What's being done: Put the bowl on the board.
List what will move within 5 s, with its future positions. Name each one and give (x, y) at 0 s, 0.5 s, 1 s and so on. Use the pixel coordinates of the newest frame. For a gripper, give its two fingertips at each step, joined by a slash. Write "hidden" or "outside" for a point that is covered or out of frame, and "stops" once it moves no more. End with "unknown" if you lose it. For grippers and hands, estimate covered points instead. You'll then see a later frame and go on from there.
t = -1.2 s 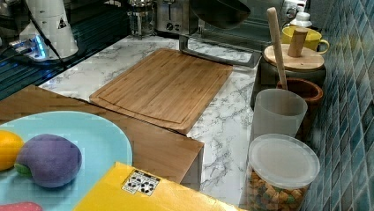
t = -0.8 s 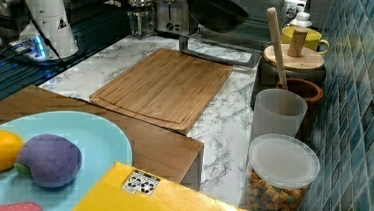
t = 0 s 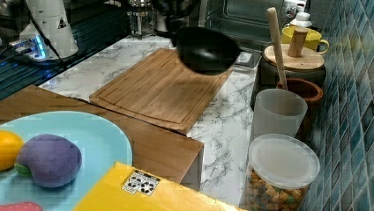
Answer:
black bowl: (207, 51) (184, 65) (161, 79) (151, 86) stops
black robot gripper: (175, 46)/(179, 44) (154, 59)/(158, 57) (132, 73)/(136, 71) (122, 78)/(130, 75) (120, 78)/(133, 74) (120, 78)/(136, 73) (122, 78)/(137, 74) stops

